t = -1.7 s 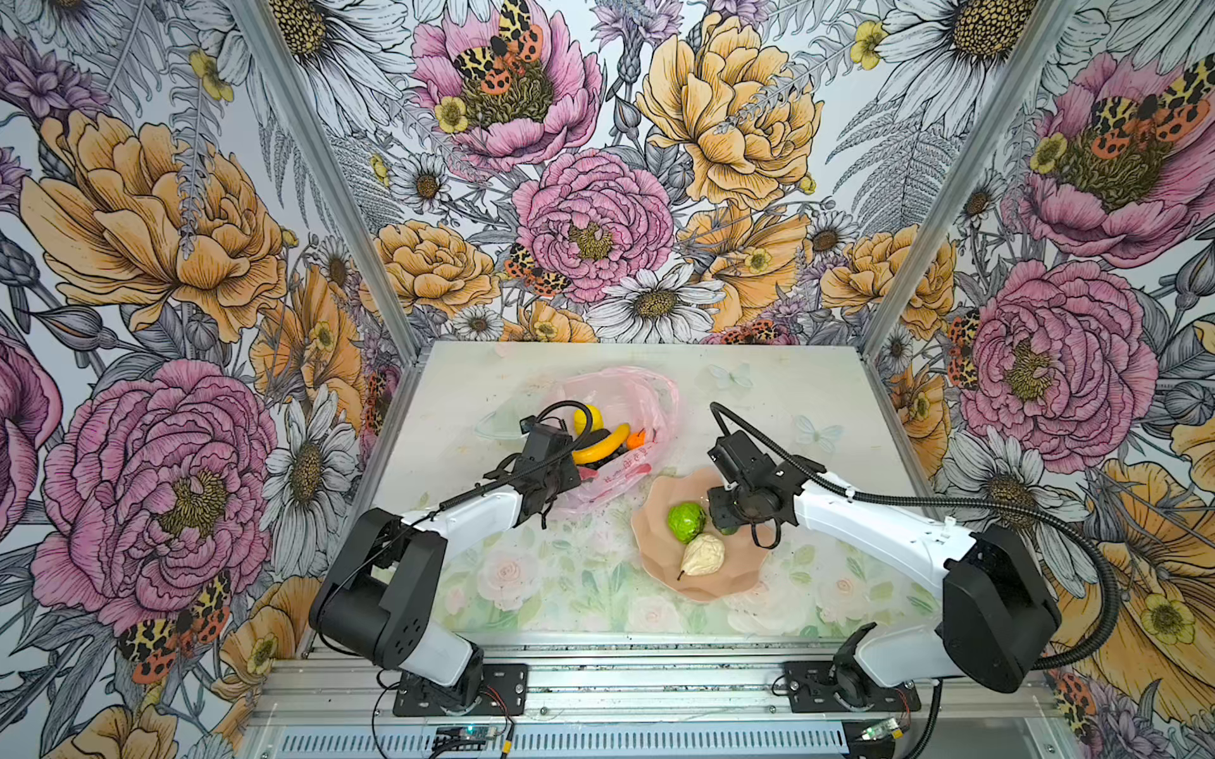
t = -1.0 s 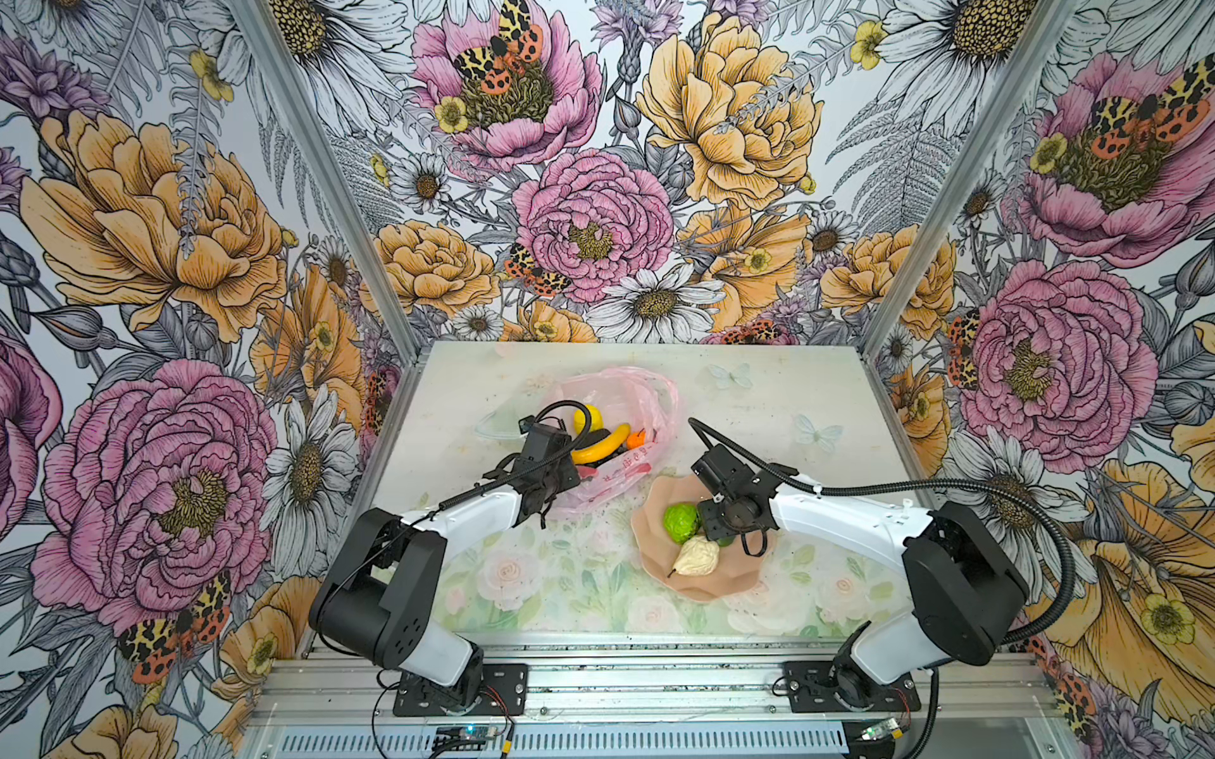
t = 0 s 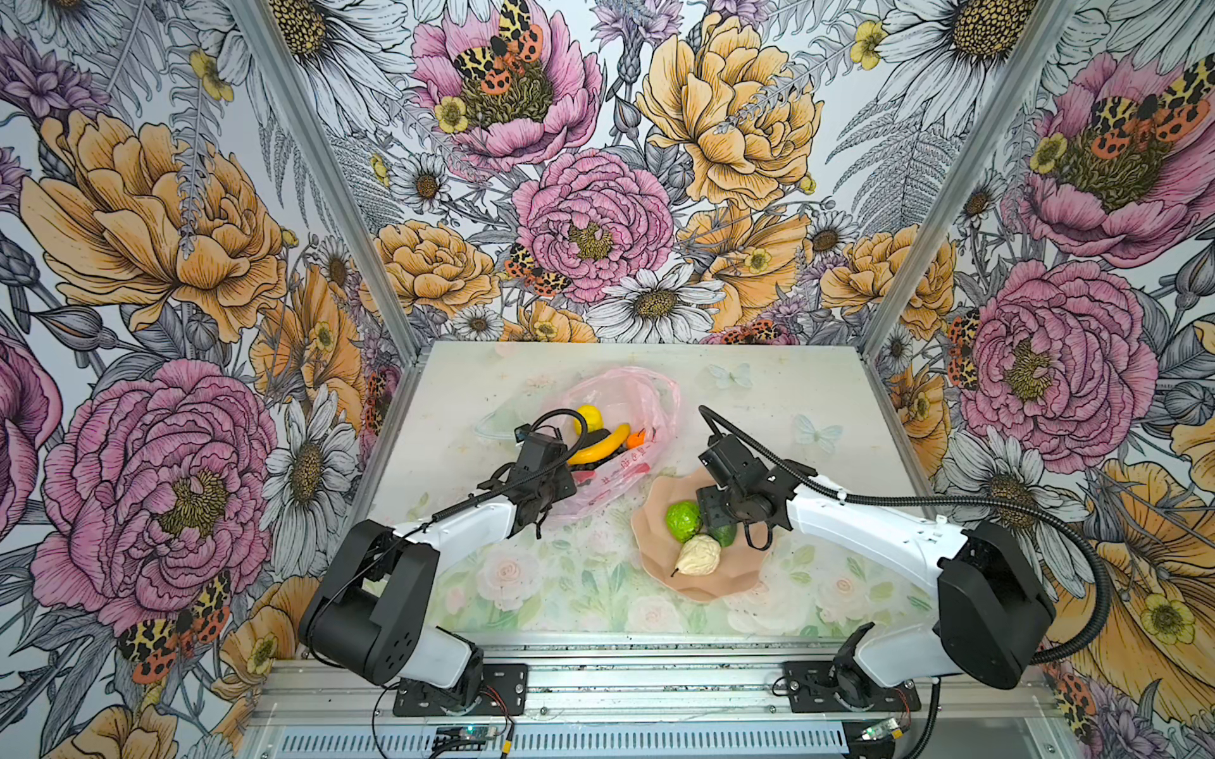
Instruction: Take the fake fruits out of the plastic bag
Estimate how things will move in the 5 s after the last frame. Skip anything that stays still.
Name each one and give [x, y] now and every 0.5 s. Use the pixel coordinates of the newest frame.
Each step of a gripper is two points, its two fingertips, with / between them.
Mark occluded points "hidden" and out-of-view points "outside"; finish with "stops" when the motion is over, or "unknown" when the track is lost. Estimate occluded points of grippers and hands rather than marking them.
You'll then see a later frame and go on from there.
pink plastic bag: [607, 438] [599, 442] [583, 448] [571, 448] [570, 448] [568, 453] [568, 458] [569, 459] [568, 462] stops
yellow lemon: [589, 419] [587, 419] [581, 417] [552, 421] [549, 421] [549, 424] [549, 429] hidden hidden hidden [543, 427]
dark brown avocado: [590, 438] [590, 438] [585, 436] [564, 433] [560, 433] [552, 438] [548, 445] [545, 447] stops
small orange: [634, 438] hidden hidden [598, 436] [598, 435] [594, 440] hidden [589, 450] stops
yellow banana: [602, 448] [597, 448] [581, 448] [568, 438] [568, 438] [561, 448] [556, 456] stops
dark grape bunch: [600, 461] hidden hidden [571, 461] [571, 459] [560, 466] [559, 469] stops
robot's left gripper: [559, 478]/[559, 478] [559, 480]/[560, 480] [530, 474]/[530, 474] [544, 487]/[545, 487] [545, 486]/[545, 486] [528, 496]/[528, 495] [526, 494]/[526, 494] [527, 493]/[528, 493] [533, 496]/[534, 496] [526, 509]/[526, 508] [523, 517]/[523, 517]
robot's right gripper: [703, 508]/[737, 500] [648, 451]/[680, 447] [600, 446]/[631, 446] [590, 450]/[615, 448] [615, 446]/[640, 443] [572, 410]/[598, 405] [536, 436]/[565, 427] [530, 425]/[561, 416] [528, 430]/[558, 423] [533, 431]/[555, 426] [539, 422]/[562, 417]

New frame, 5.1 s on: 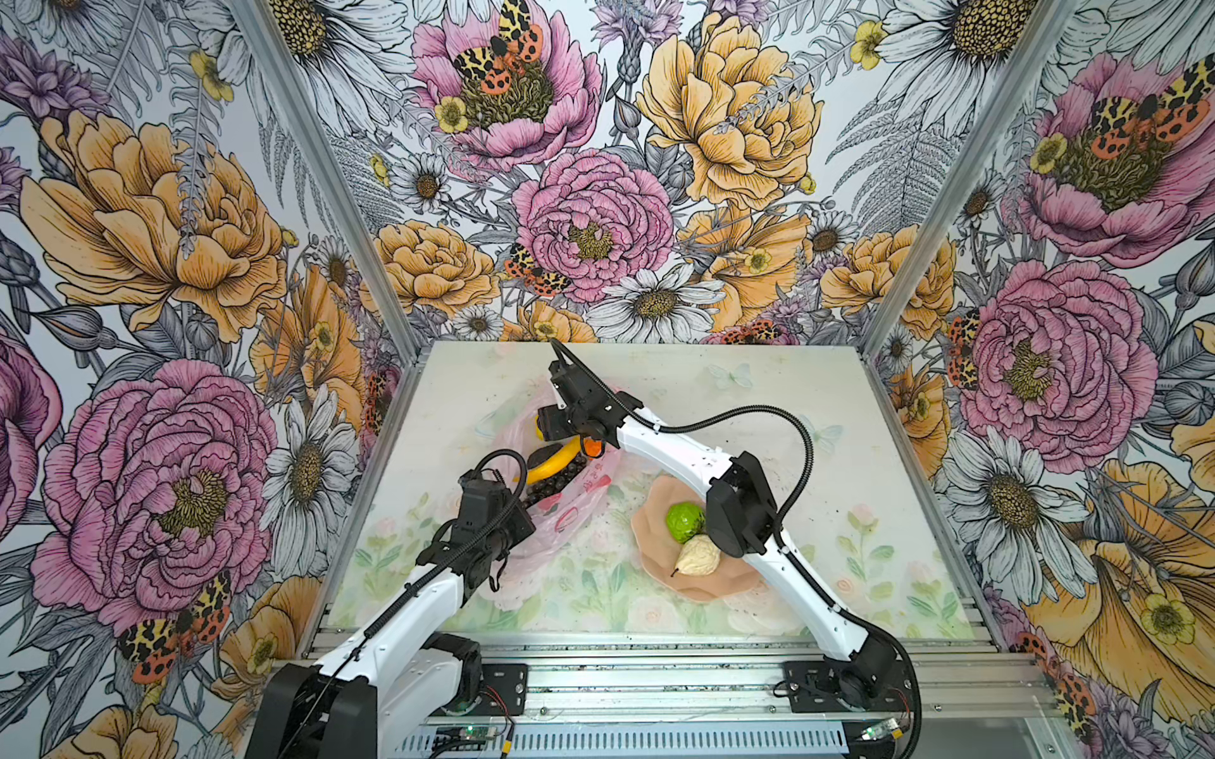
pink plastic bag: [564, 471] [566, 471] [566, 474] [568, 463] [579, 446] stops
yellow lemon: [543, 427] hidden hidden hidden hidden hidden [687, 472] hidden hidden [701, 501] [701, 503]
dark brown avocado: [543, 454] [543, 455] [545, 457] [549, 450] [560, 433] stops
small orange: [592, 446] [589, 452] [585, 455] [594, 444] [609, 438] stops
yellow banana: [554, 461] [552, 465] [551, 469] [556, 459] [568, 442] stops
dark grape bunch: [558, 478] [558, 480] [556, 486] [564, 471] [573, 452] stops
robot's left gripper: [523, 516]/[523, 516] [529, 514]/[530, 514] [528, 526]/[528, 526] [529, 503]/[529, 503] [534, 471]/[534, 471] stops
robot's right gripper: [538, 423]/[565, 416] [533, 430]/[566, 422] [537, 432]/[562, 427] [539, 419]/[564, 414] [557, 427]/[581, 421] [605, 441]/[630, 433] [676, 474]/[703, 470] [703, 483]/[729, 483] [695, 493]/[721, 491] [688, 500]/[714, 497] [684, 500]/[717, 497]

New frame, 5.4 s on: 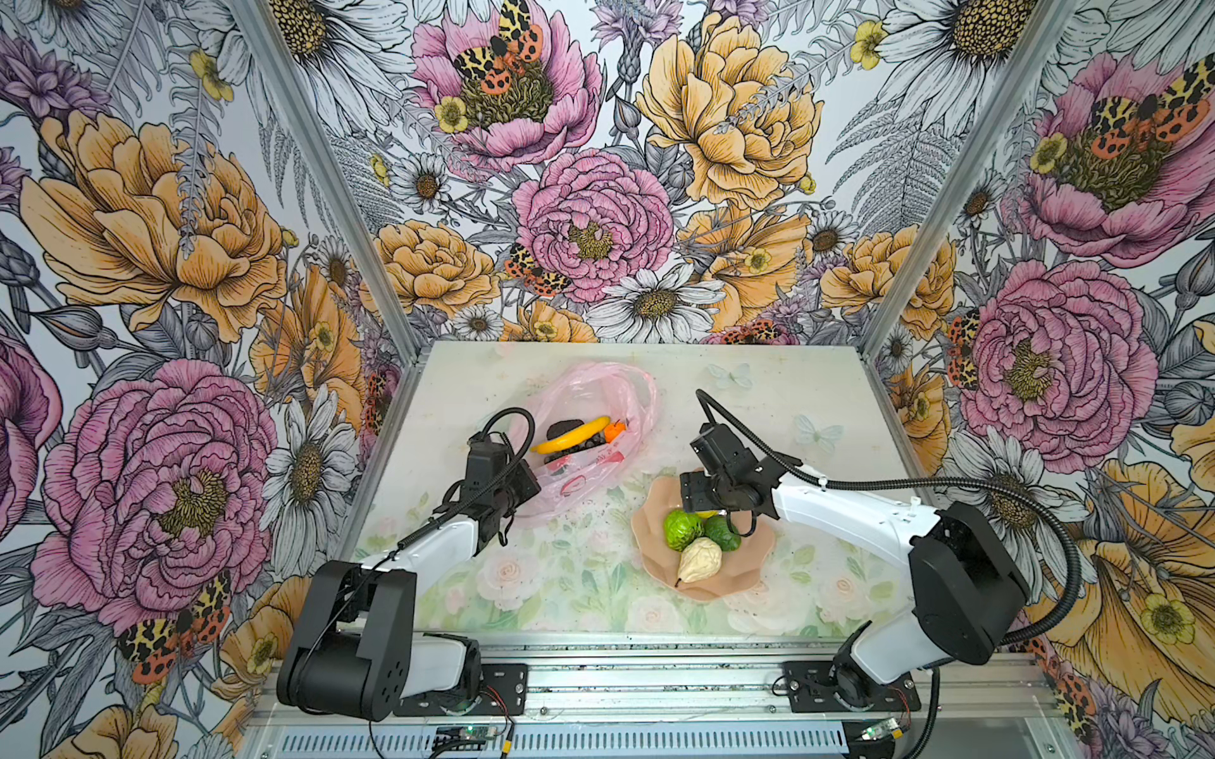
yellow banana: [573, 436] [573, 436] [577, 436] [577, 436] [573, 442] [570, 448] [566, 454] stops
dark grape bunch: [581, 446] [581, 446] [579, 451] [575, 457] [572, 463] stops
robot's left gripper: [530, 476]/[530, 476] [530, 476]/[530, 476] [545, 472]/[545, 472] [543, 485]/[544, 485] [536, 498]/[537, 498] [532, 501]/[532, 501] [529, 501]/[529, 501] [530, 502]/[530, 502] stops
robot's right gripper: [684, 493]/[720, 490] [701, 485]/[724, 484] [700, 487]/[725, 486] [643, 435]/[671, 431] [575, 439]/[604, 426] [561, 436]/[591, 417] [560, 446]/[591, 422] [549, 456]/[581, 429] stops

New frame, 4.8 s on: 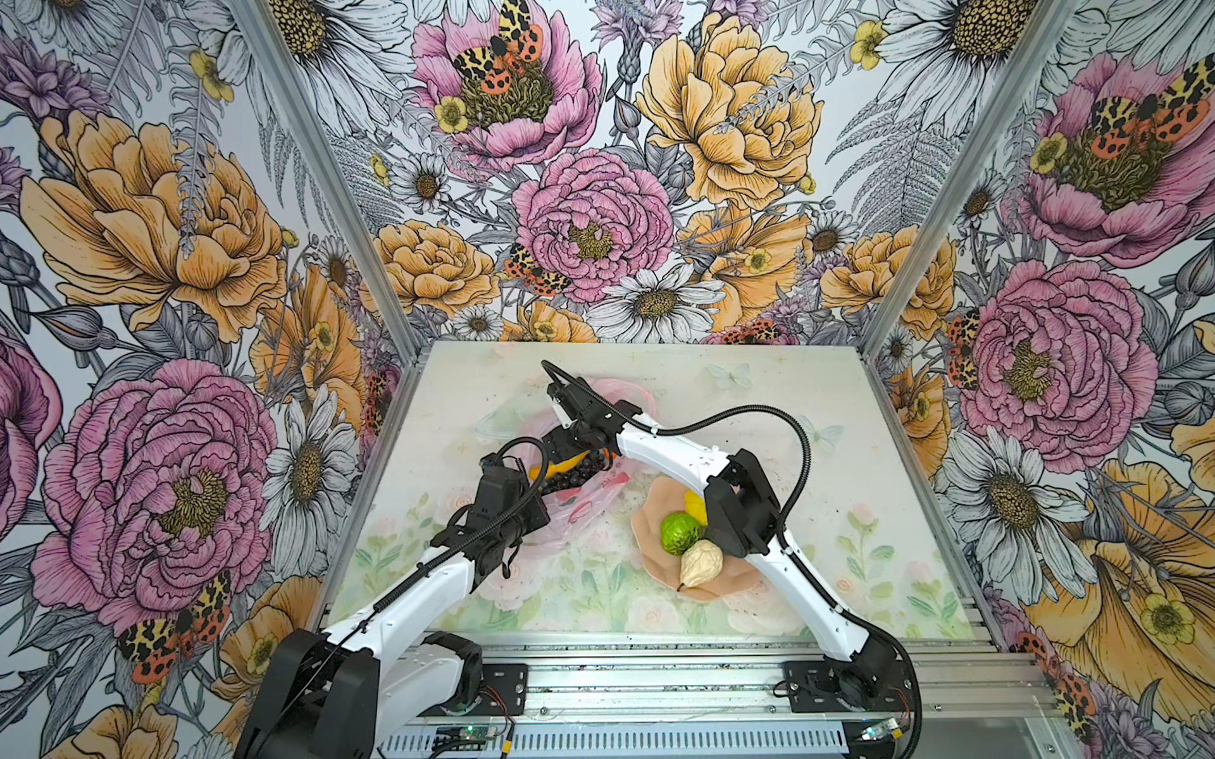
dark brown avocado: hidden [560, 442] [560, 439] [569, 431] [610, 458] [648, 486] [655, 500] [657, 508] [659, 513] stops
robot's right gripper: [546, 449]/[577, 434] [548, 449]/[579, 436] [547, 444]/[579, 432] [554, 432]/[588, 421] [593, 453]/[628, 440] [636, 491]/[671, 473] [642, 501]/[674, 480] [643, 511]/[674, 488] stops

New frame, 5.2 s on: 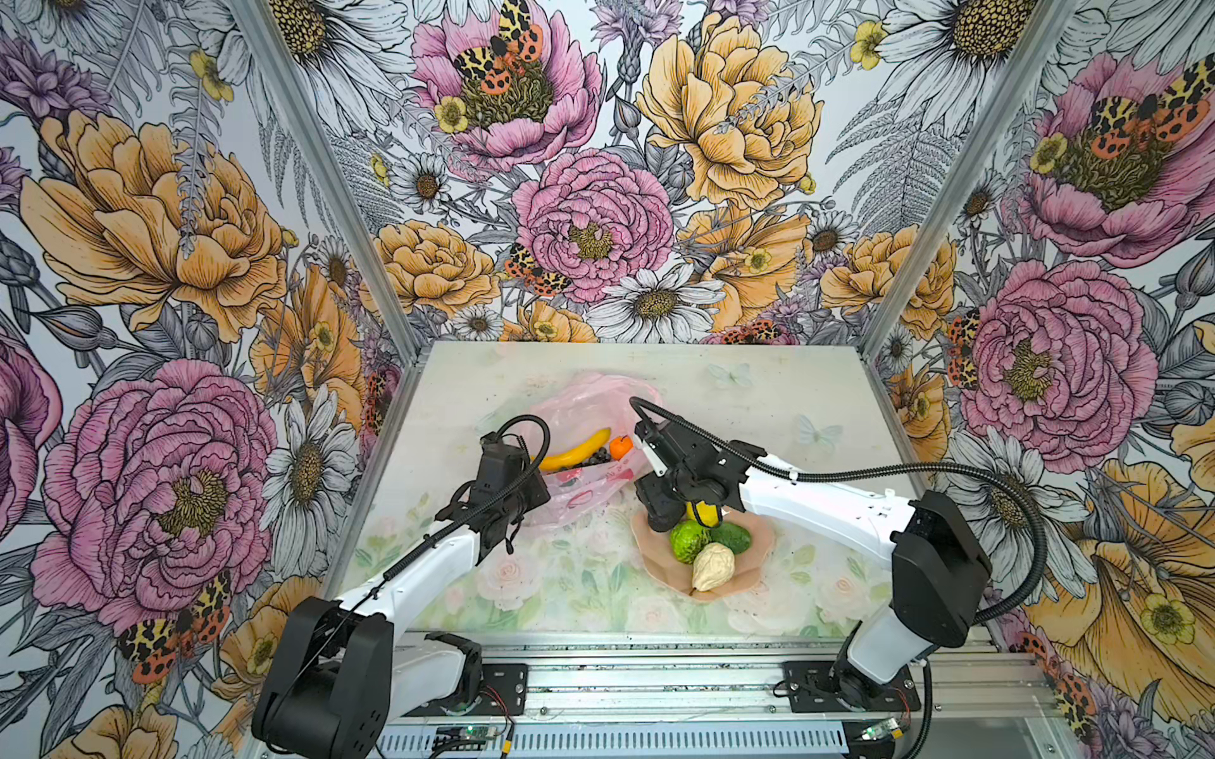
small orange: [621, 448] hidden hidden [617, 448] [614, 447] [612, 445] [611, 445] [611, 448] [627, 482] [653, 516] [676, 527]
robot's right gripper: [639, 495]/[667, 479] [600, 450]/[627, 444] [617, 432]/[641, 431] [611, 432]/[631, 430] [613, 433]/[624, 432] [616, 431]/[617, 431] [602, 429]/[603, 429] [601, 431]/[602, 430] [627, 467]/[628, 466] [649, 518]/[650, 517] [666, 532]/[667, 532]

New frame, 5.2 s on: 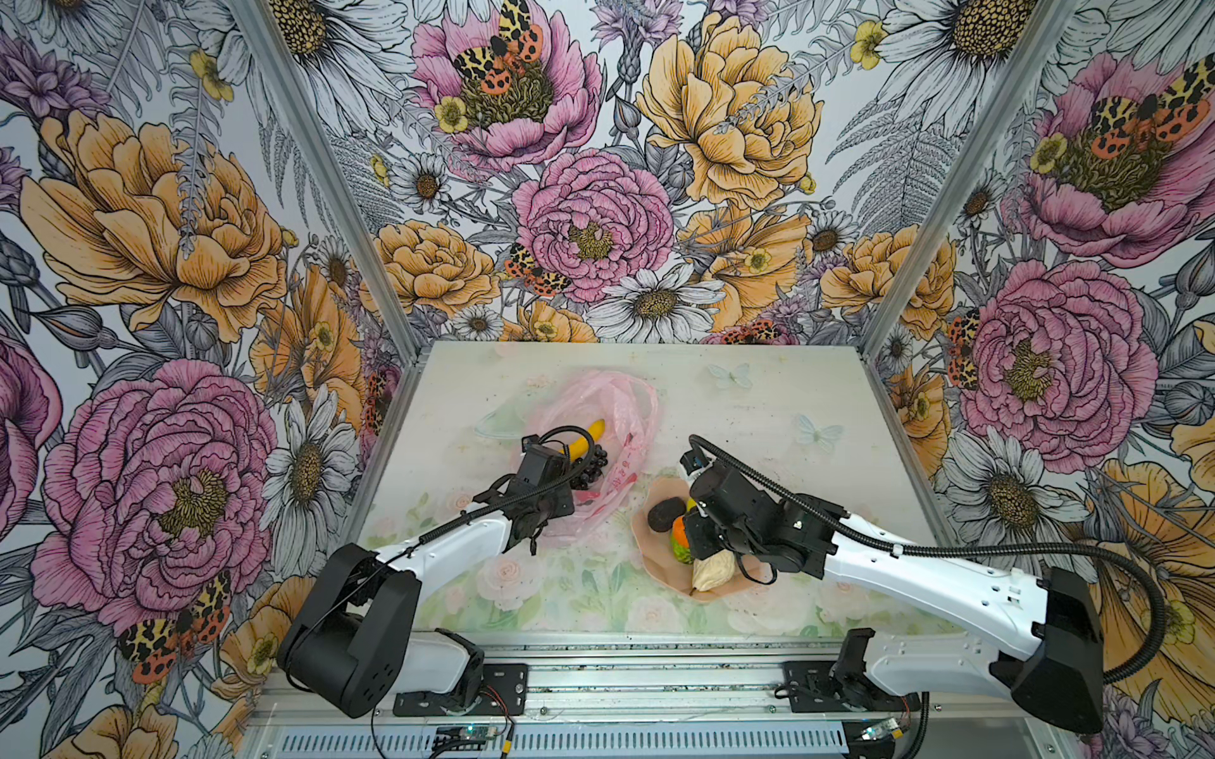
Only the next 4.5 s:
small orange: [685, 531] [714, 531] [718, 533] hidden [720, 533] stops
robot's right gripper: [688, 518]/[690, 518] [714, 519]/[715, 519] [710, 521]/[721, 518] [705, 520]/[730, 512] [661, 456]/[697, 450] [588, 439]/[620, 444] [575, 439]/[603, 448] [575, 429]/[599, 440] [572, 427]/[590, 436] [570, 423]/[589, 427]

